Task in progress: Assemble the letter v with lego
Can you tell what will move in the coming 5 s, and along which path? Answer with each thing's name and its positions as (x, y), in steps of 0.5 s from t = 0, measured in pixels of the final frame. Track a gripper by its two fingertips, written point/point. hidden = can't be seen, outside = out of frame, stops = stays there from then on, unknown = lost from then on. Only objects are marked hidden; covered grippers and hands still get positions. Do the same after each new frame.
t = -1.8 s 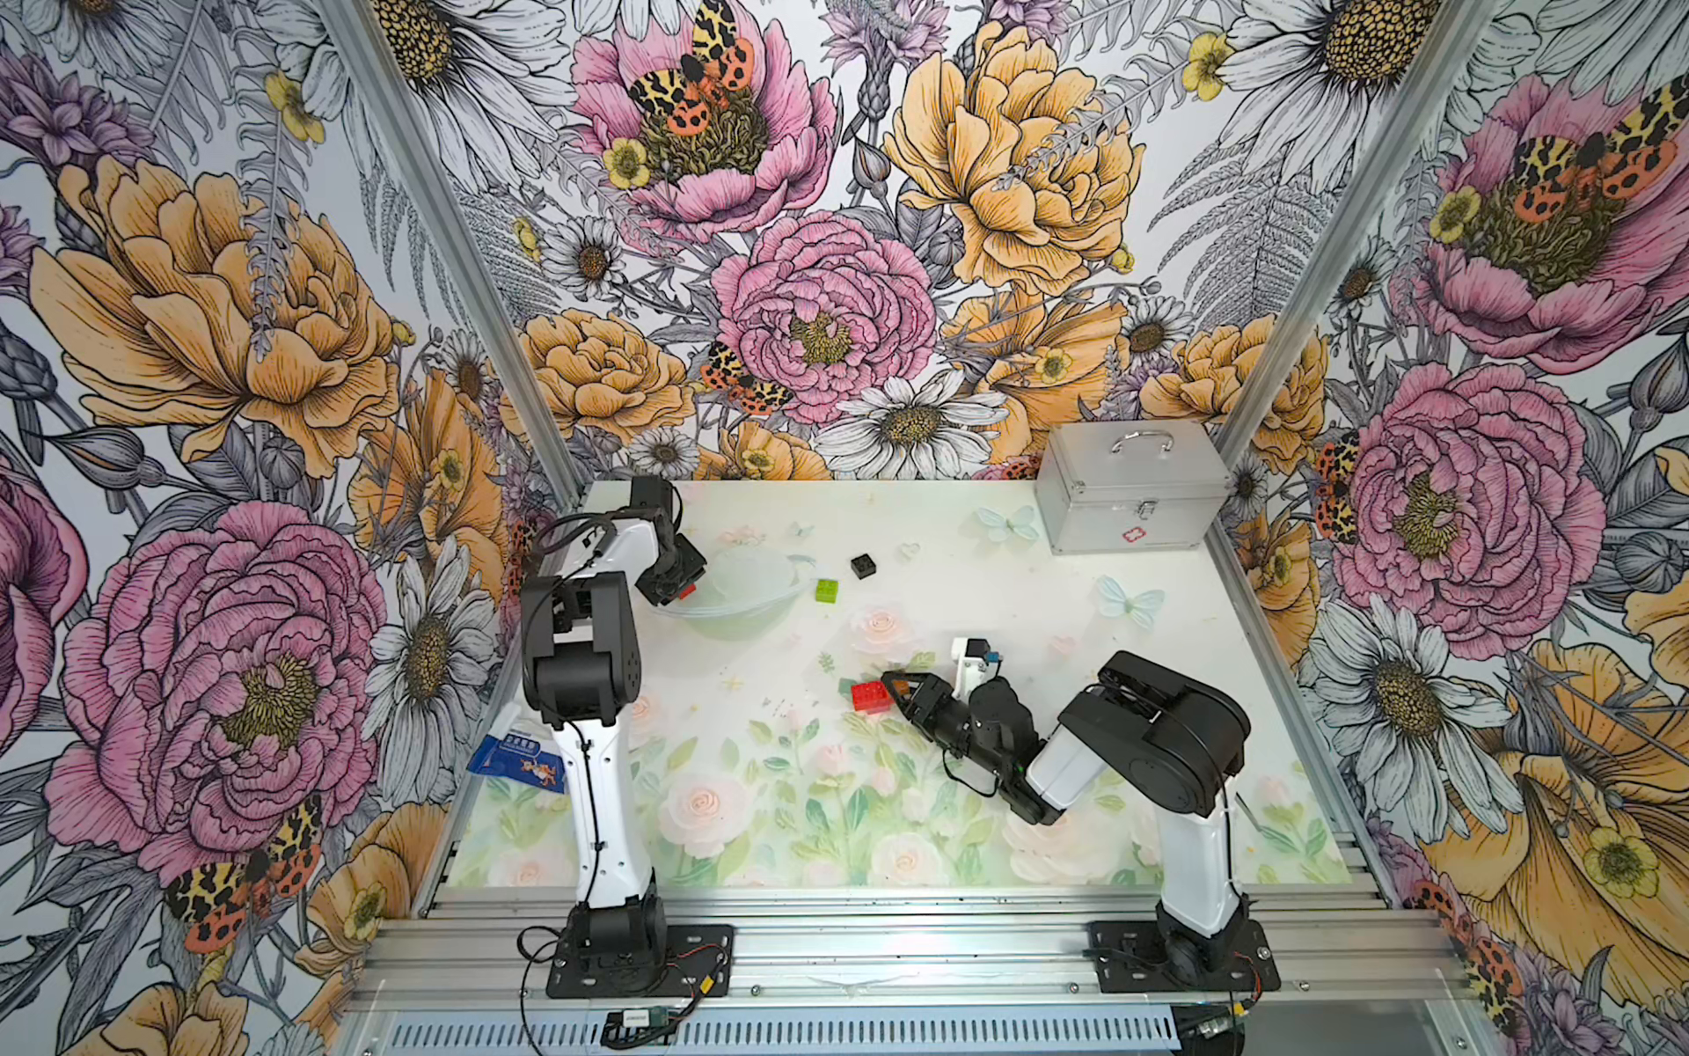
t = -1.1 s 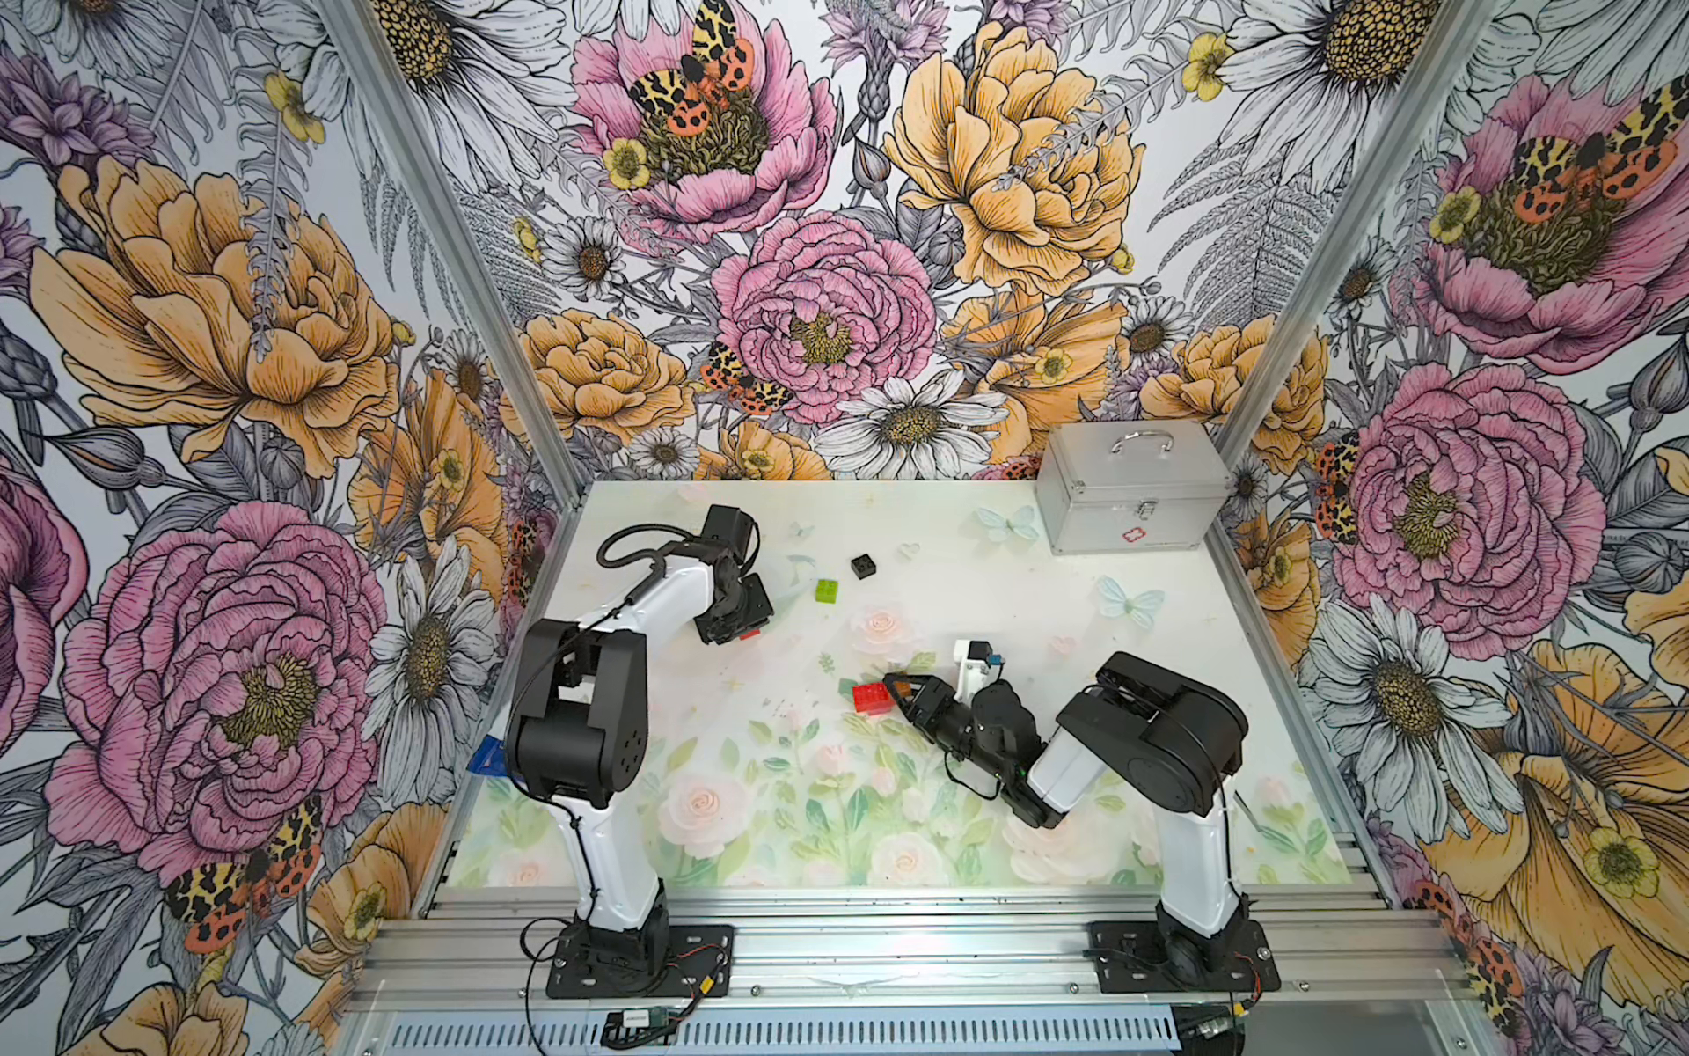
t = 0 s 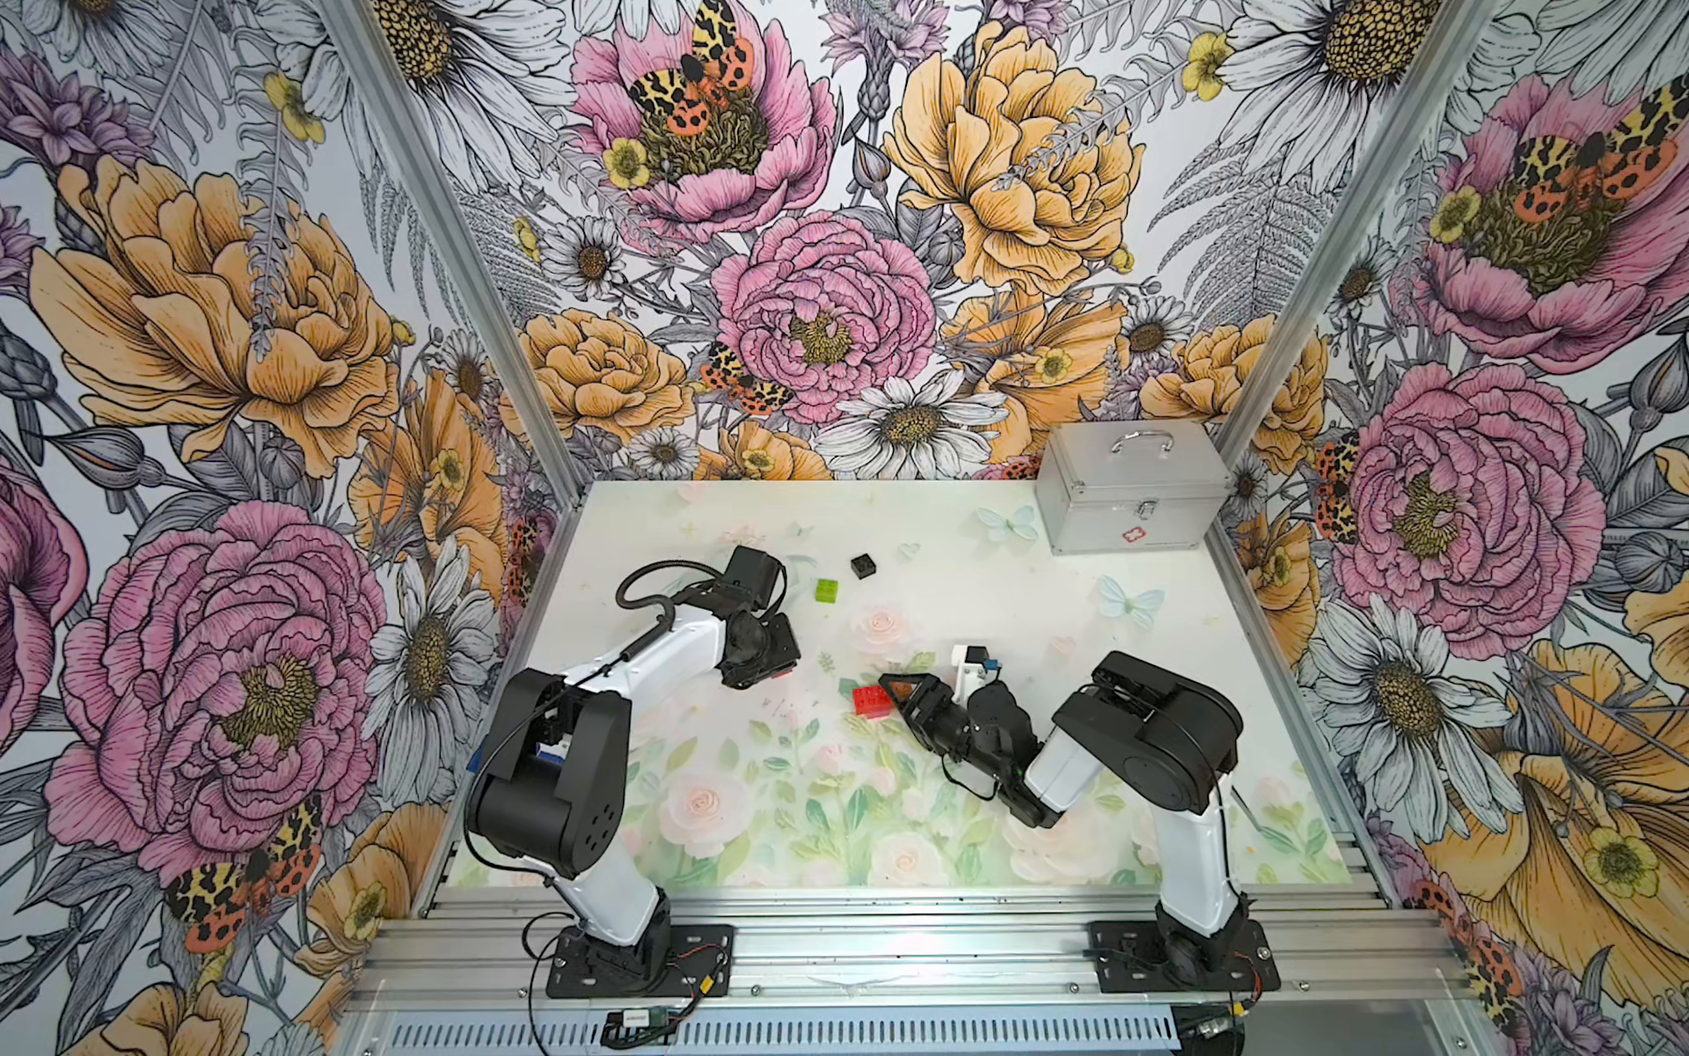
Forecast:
robot's left gripper: (770, 668)/(790, 660) (787, 682)/(808, 672) (824, 701)/(845, 694) (843, 694)/(864, 687) stops

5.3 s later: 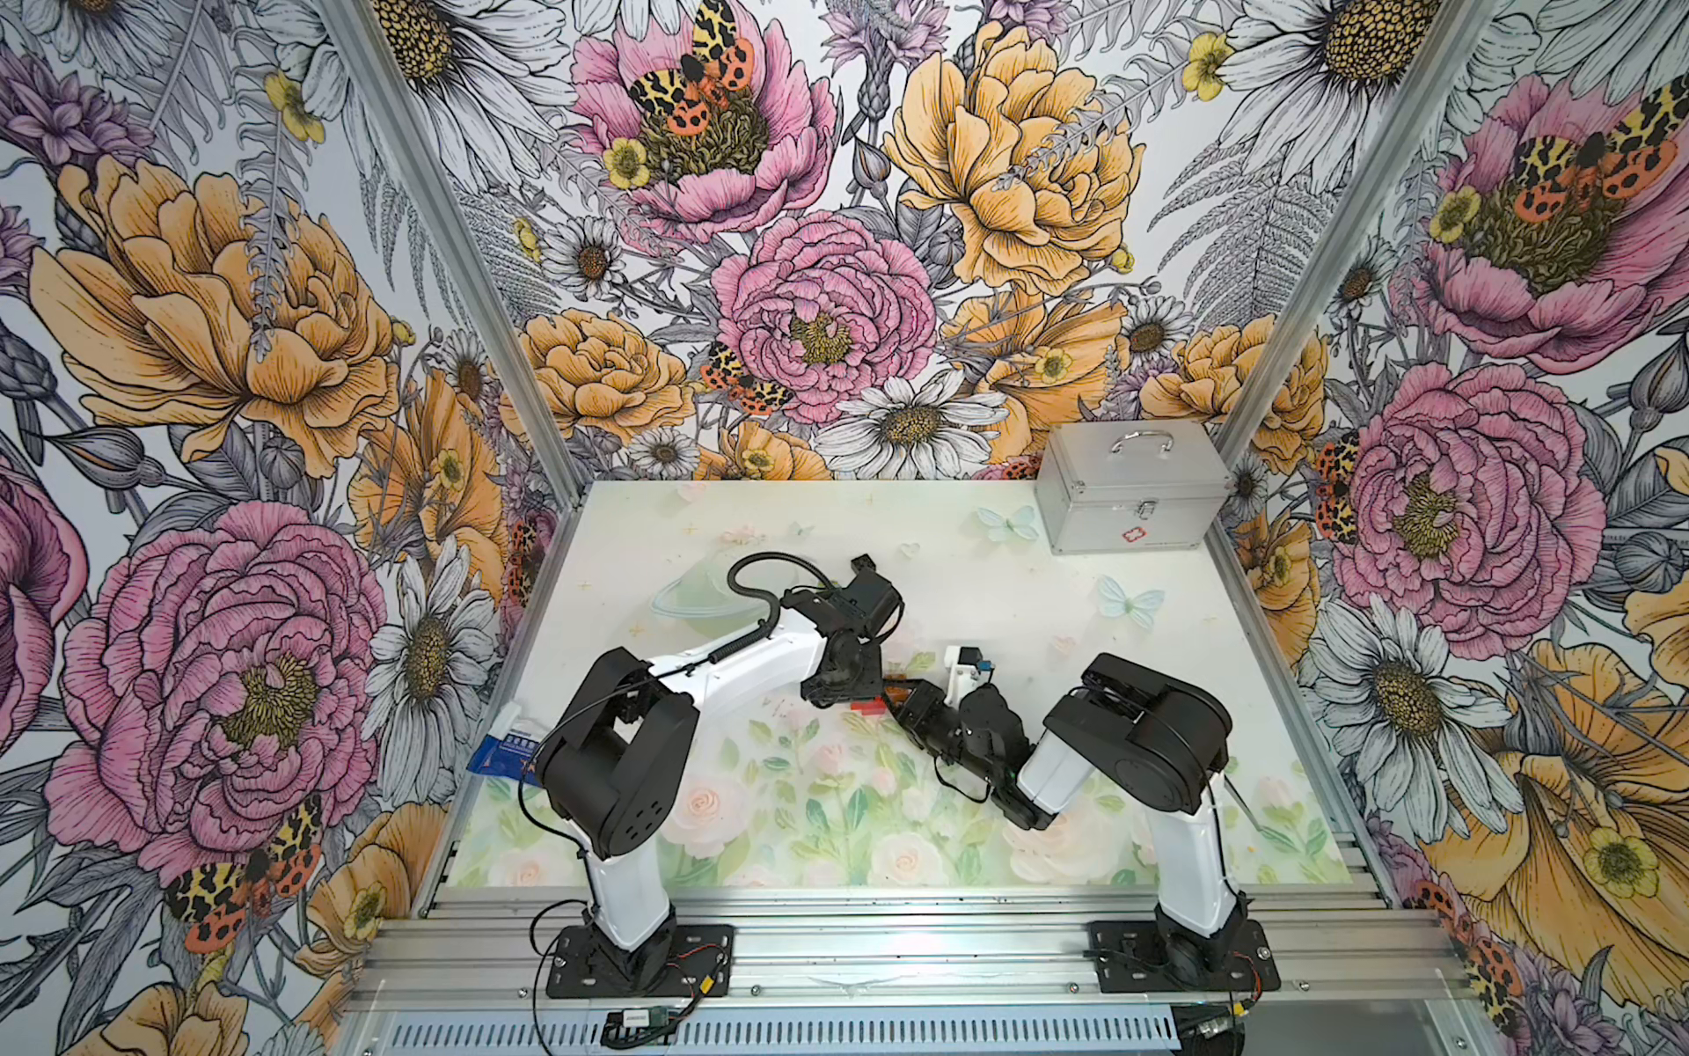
small red lego brick: hidden hidden hidden hidden (850, 689) (848, 693) (850, 690) (850, 692) (831, 673) (818, 679) (813, 706)
red, pink and orange lego assembly: (879, 697) (879, 697) (879, 697) (878, 696) (876, 694) (879, 694) (881, 694) (880, 694) (858, 677) (842, 688) (835, 721)
robot's left gripper: (838, 692)/(860, 691) (837, 694)/(860, 692) (839, 695)/(861, 693) (807, 680)/(865, 668) (812, 726)/(854, 692) (843, 717)/(862, 684) (858, 704)/(867, 678) (859, 699)/(865, 681) (842, 702)/(848, 678) (817, 724)/(830, 696) (810, 727)/(825, 699)
robot's right gripper: (880, 682)/(890, 696) (880, 682)/(890, 696) (880, 682)/(890, 696) (880, 682)/(891, 697) (880, 669)/(906, 700) (942, 673)/(980, 706) (971, 682)/(1015, 715) (971, 684)/(1018, 712) (940, 684)/(1000, 658) (921, 720)/(960, 655) (913, 743)/(940, 675)

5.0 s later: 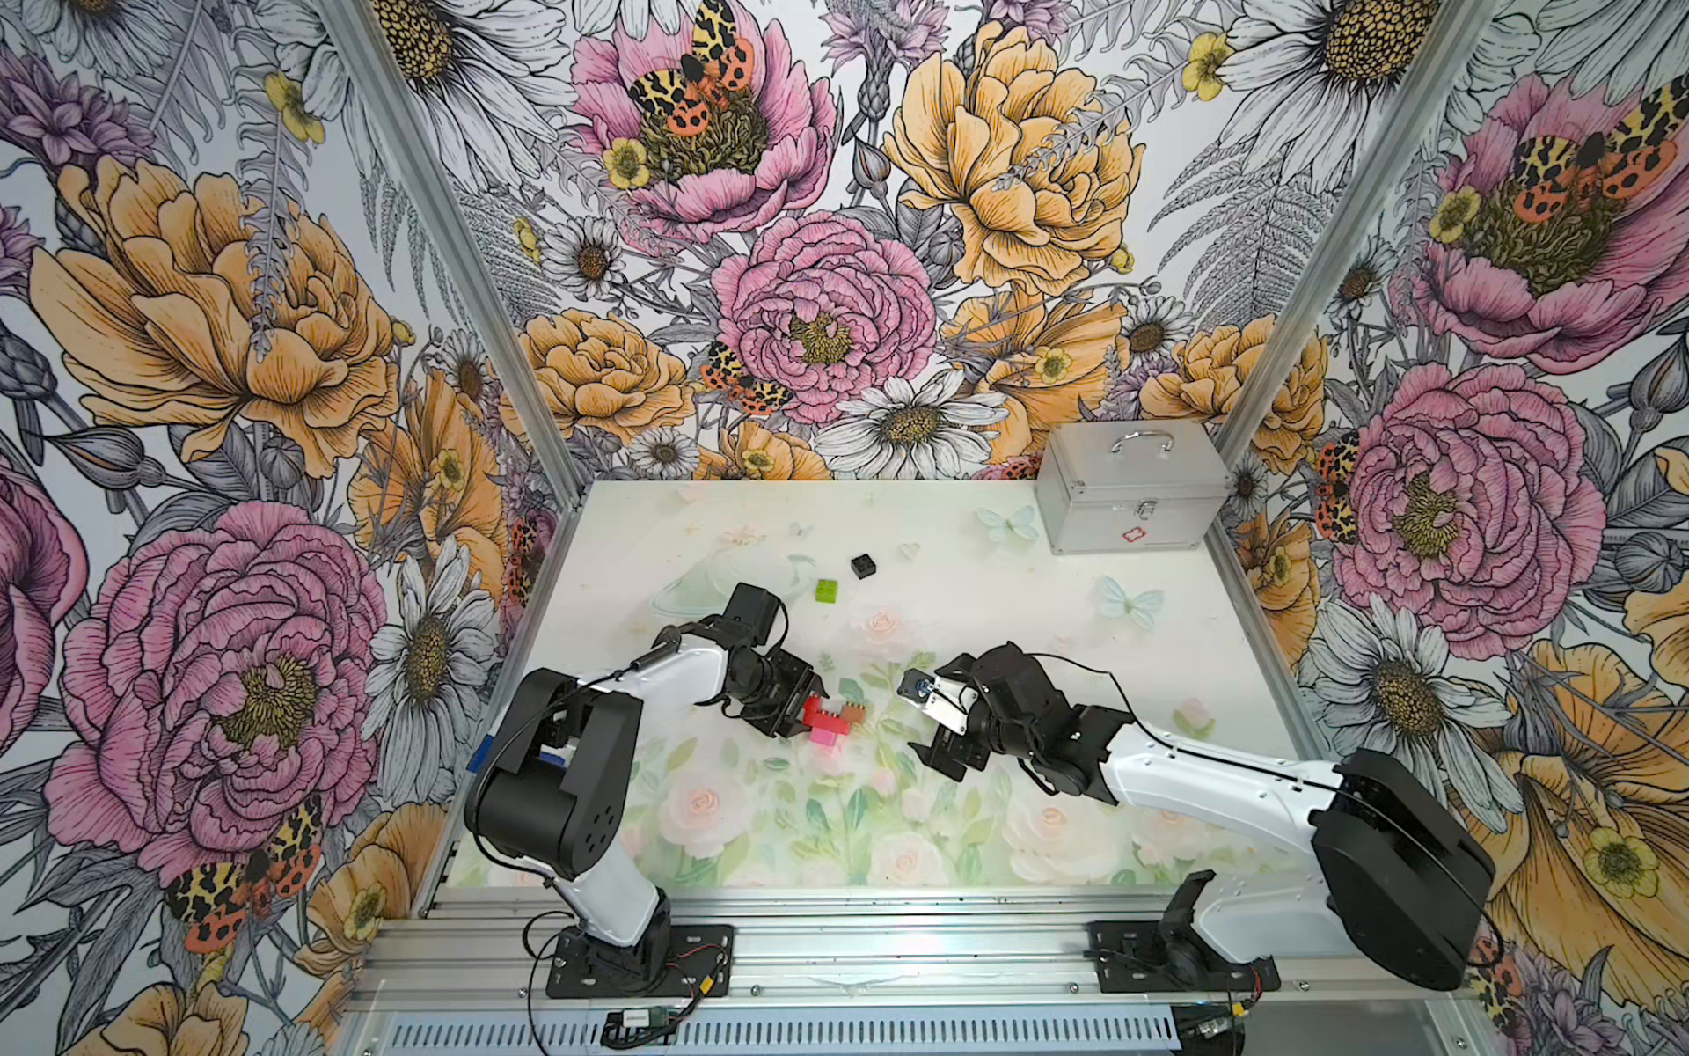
red, pink and orange lego assembly: (834, 723) (834, 721) (834, 718) (838, 711) (841, 704) (842, 702) (842, 702) (842, 702) (842, 702) (847, 700) (858, 697)
robot's left gripper: (811, 726)/(825, 699) (811, 724)/(829, 692) (799, 724)/(826, 678) (729, 709)/(763, 649) (710, 678)/(756, 629) (748, 625)/(799, 592) (747, 646)/(793, 621) (768, 752)/(780, 745) (795, 737)/(805, 730) (789, 710)/(802, 701) (800, 700)/(815, 691)
robot's right gripper: (912, 743)/(938, 676) (896, 748)/(917, 680) (872, 750)/(893, 682) (841, 748)/(869, 686) (858, 713)/(893, 659) (878, 701)/(917, 644) (915, 666)/(972, 635) (899, 650)/(957, 625) (911, 659)/(970, 634) stops

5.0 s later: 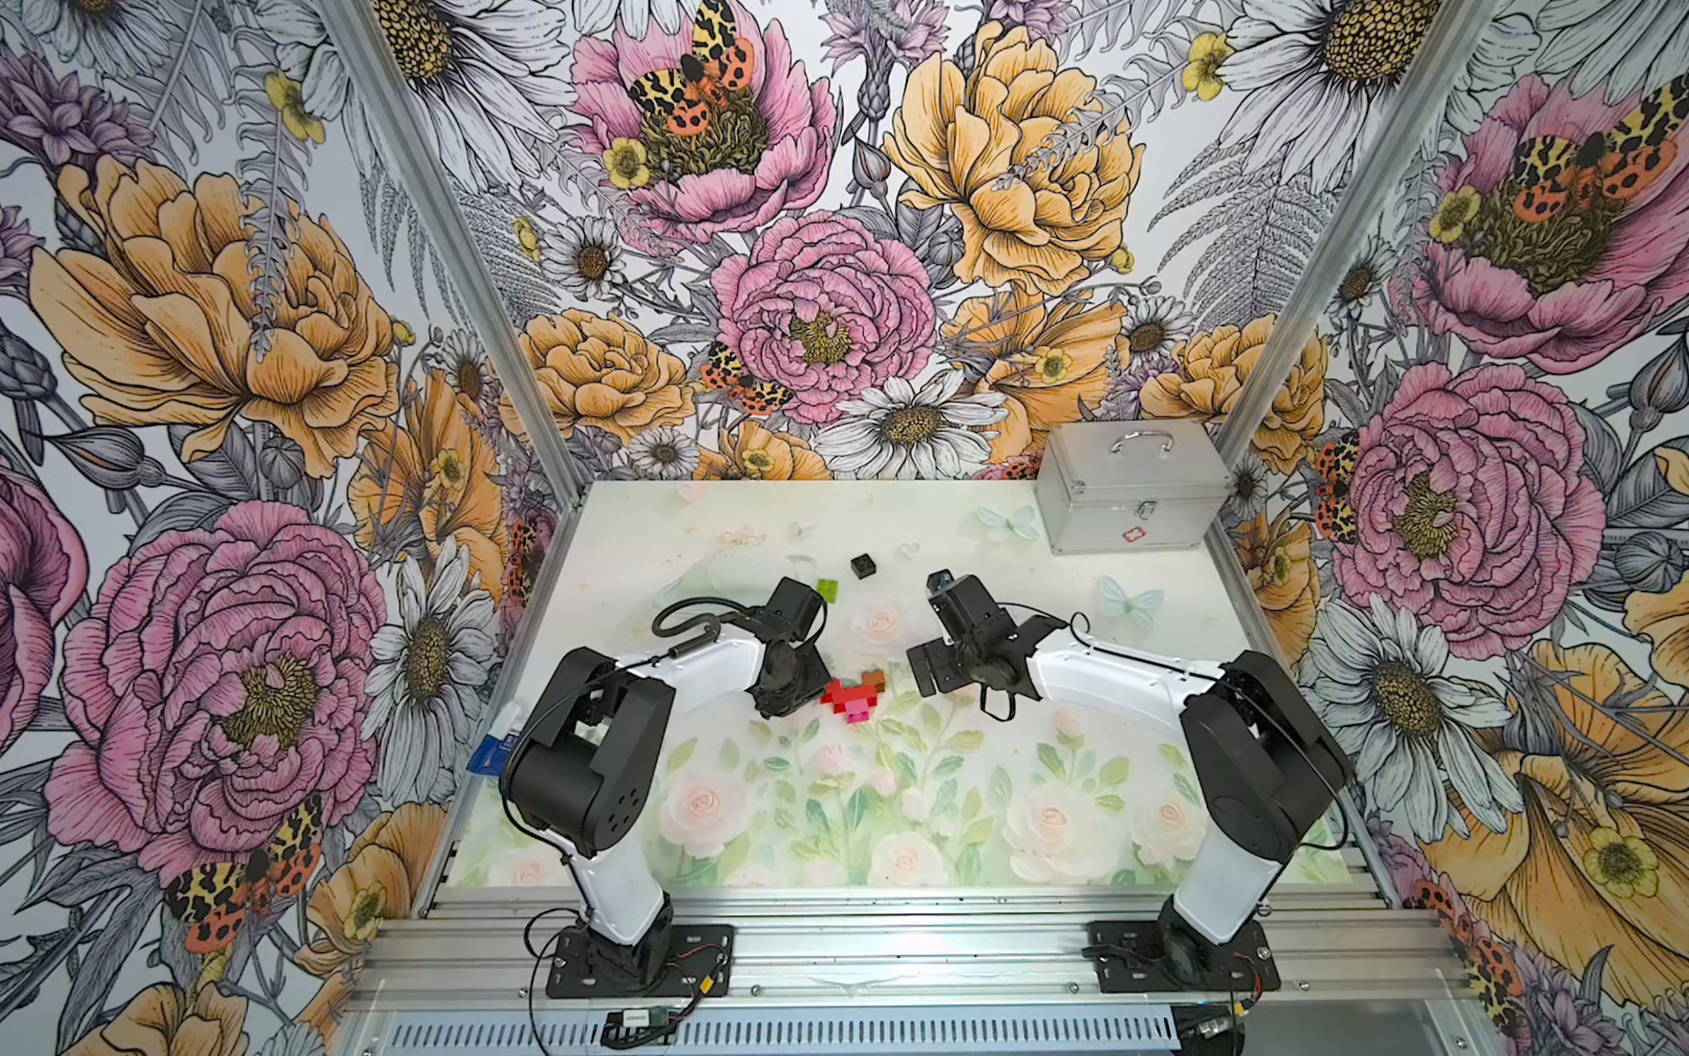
lime green lego brick: (826, 589) (826, 589) (826, 589) (829, 593) (834, 599) (871, 615) (906, 626) (914, 628) (916, 628) (926, 639) hidden
robot's left gripper: (800, 700)/(815, 691) (810, 685)/(828, 675) (790, 591)/(837, 577) (803, 593)/(839, 595) (822, 590)/(842, 590) (860, 598)/(876, 592) (909, 627)/(922, 622) (912, 624)/(925, 619) (908, 626)/(923, 619) (833, 622)/(864, 595) (770, 691)/(809, 660)
robot's right gripper: (917, 666)/(977, 644) (925, 671)/(985, 649) (944, 660)/(1007, 653) (955, 656)/(1019, 652) (955, 669)/(1017, 657) (921, 675)/(962, 641) (905, 657)/(936, 616) (901, 646)/(925, 615) (902, 635)/(916, 619) (913, 639)/(931, 632) (896, 654)/(918, 653)

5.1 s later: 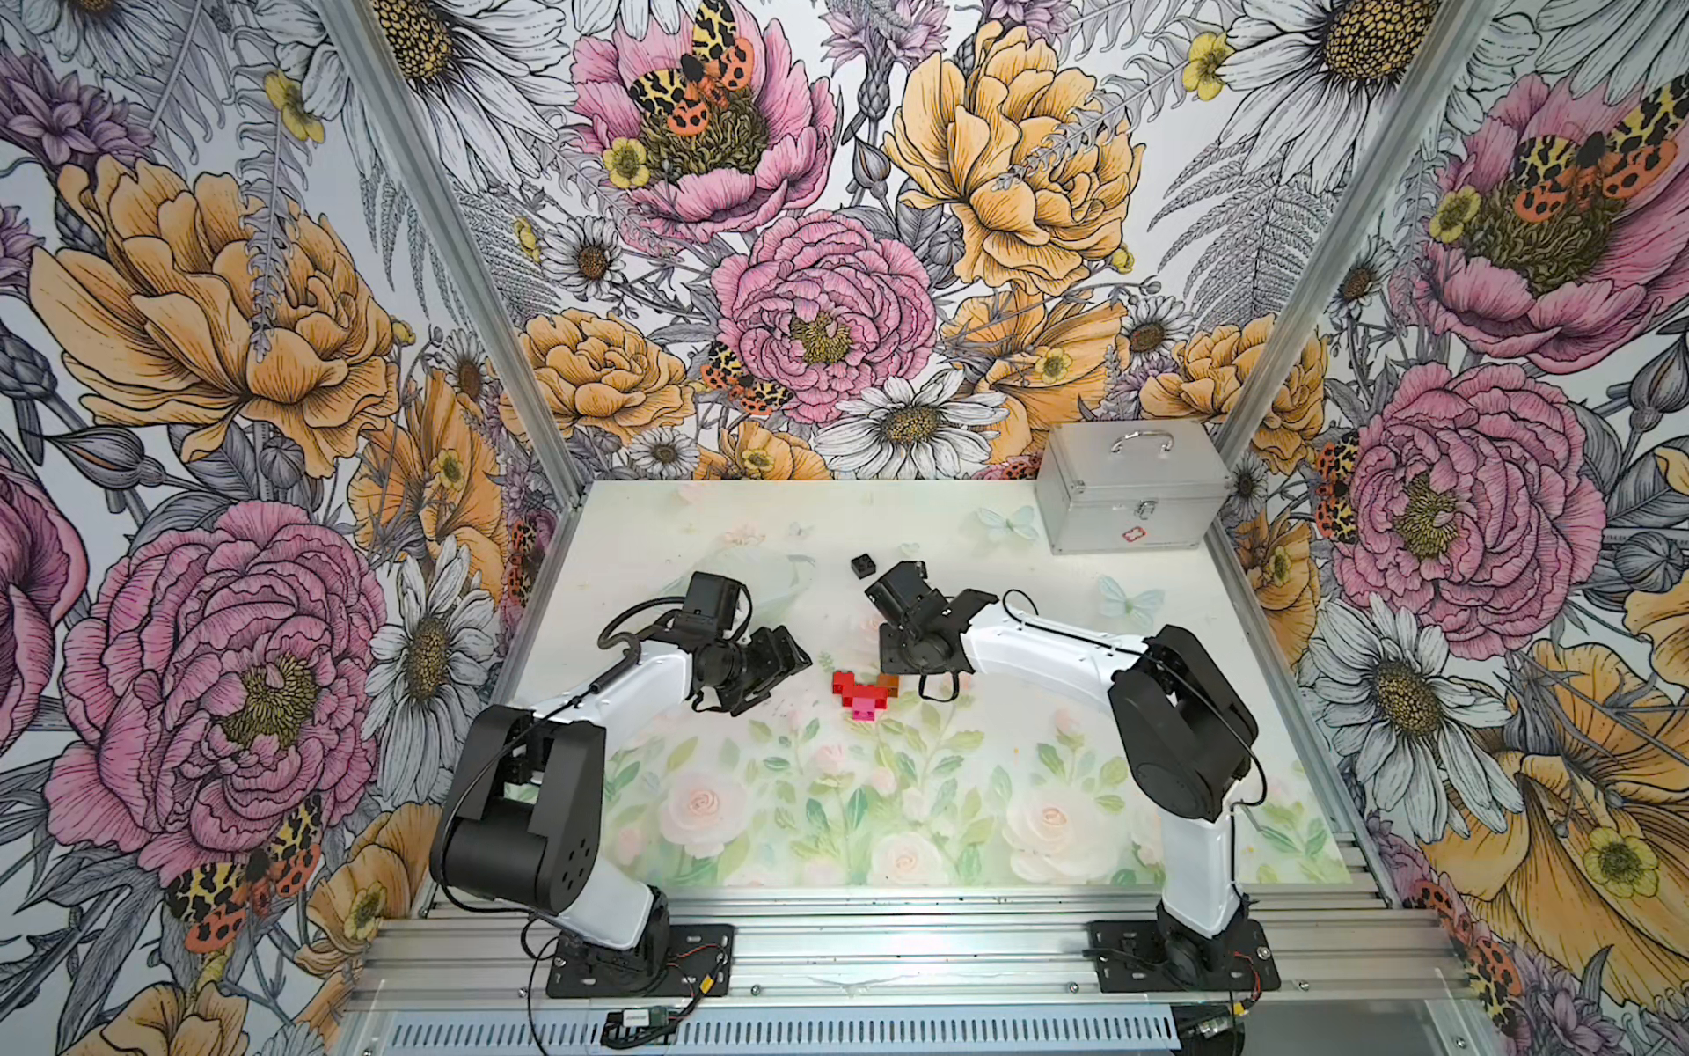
robot's left gripper: (770, 692)/(809, 662) (770, 694)/(811, 667) (772, 704)/(812, 679) (774, 708)/(814, 683) (768, 721)/(809, 696) (763, 727)/(804, 703) (772, 719)/(808, 699) (783, 713)/(817, 696) (790, 707)/(823, 690) stops
robot's right gripper: (895, 652)/(917, 651) (896, 659)/(917, 659) (890, 658)/(911, 658) (884, 659)/(912, 660) (880, 641)/(928, 622) (916, 720)/(929, 657) (899, 699)/(906, 639) stops

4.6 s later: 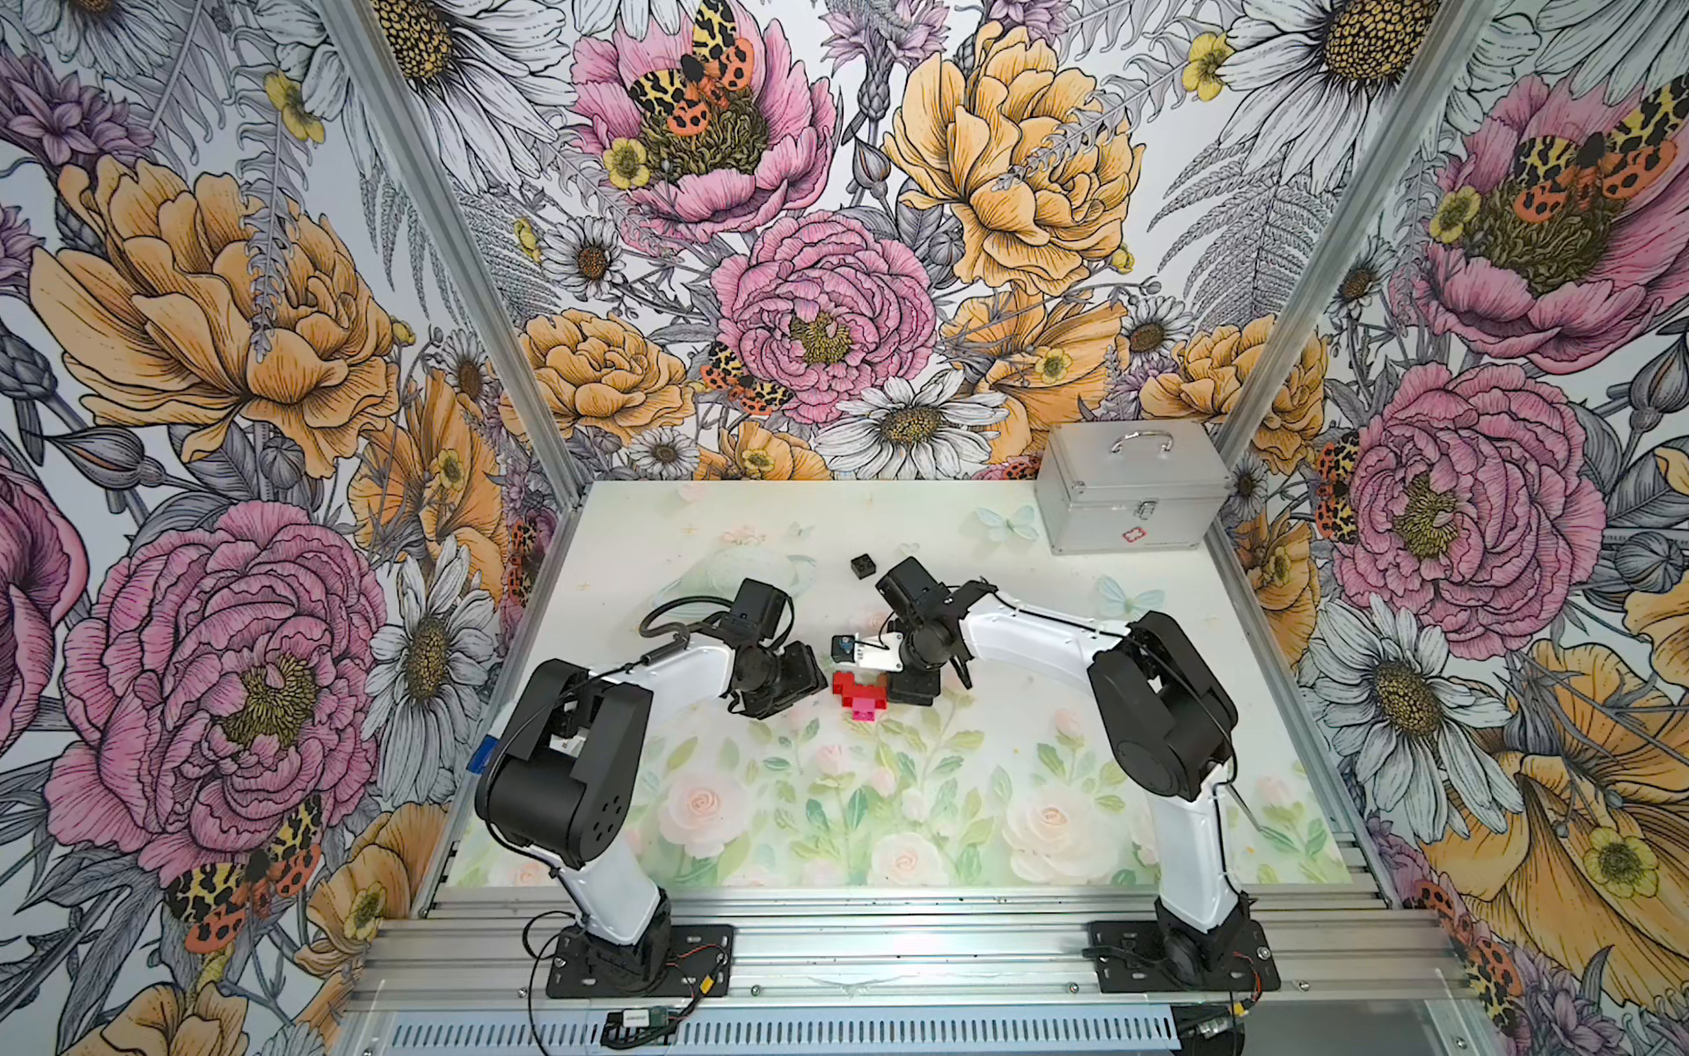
robot's left gripper: (793, 702)/(826, 686) (792, 701)/(824, 684) (792, 701)/(824, 684) (792, 701)/(825, 683) (792, 701)/(825, 684) (792, 698)/(824, 680) (774, 702)/(811, 681) (783, 588)/(839, 567) (846, 557)/(894, 553) (841, 555)/(877, 568) (853, 564)/(874, 575)
robot's right gripper: (894, 699)/(894, 654) (892, 695)/(890, 654) (892, 694)/(890, 658) (891, 695)/(890, 661) (890, 693)/(889, 663) (888, 694)/(888, 665) (892, 701)/(894, 656) (929, 639)/(973, 593) (974, 635)/(1037, 617) (978, 644)/(1042, 629) (981, 644)/(1046, 629)

